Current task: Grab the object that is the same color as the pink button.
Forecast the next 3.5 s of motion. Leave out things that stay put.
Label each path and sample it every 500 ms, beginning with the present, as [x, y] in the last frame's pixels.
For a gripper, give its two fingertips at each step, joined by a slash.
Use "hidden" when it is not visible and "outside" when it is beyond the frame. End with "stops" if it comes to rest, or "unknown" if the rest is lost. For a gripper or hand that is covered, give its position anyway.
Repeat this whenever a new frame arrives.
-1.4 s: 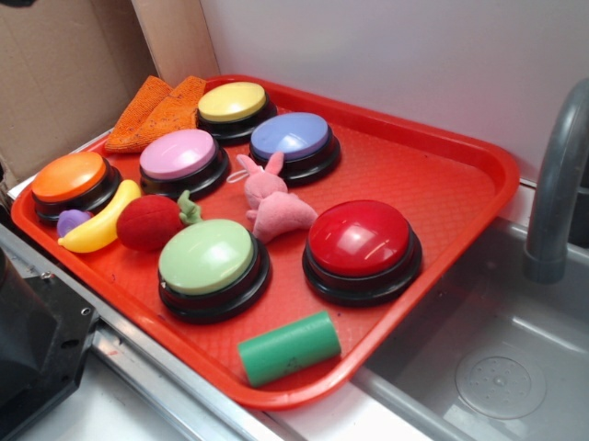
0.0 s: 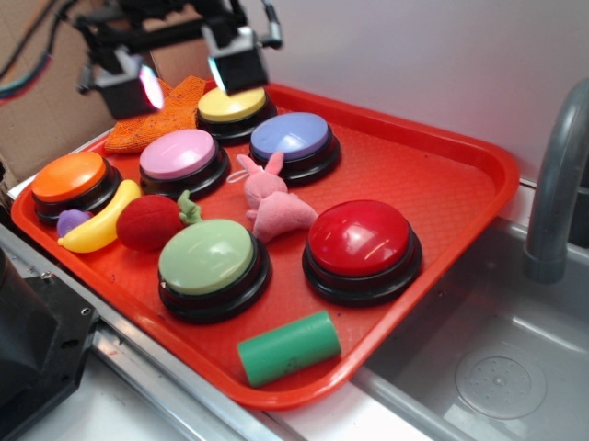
pink plush bunny: [275, 202] [278, 204] [282, 207] [285, 209] [285, 213] [264, 181] [231, 96] [158, 29]
robot's right gripper: [155, 116]/[240, 94] [222, 164]/[297, 141] [248, 201]/[317, 187] [263, 211]/[328, 199] [272, 215]/[308, 208] [266, 181]/[296, 179] [254, 96]/[285, 100] [192, 19]/[223, 18]

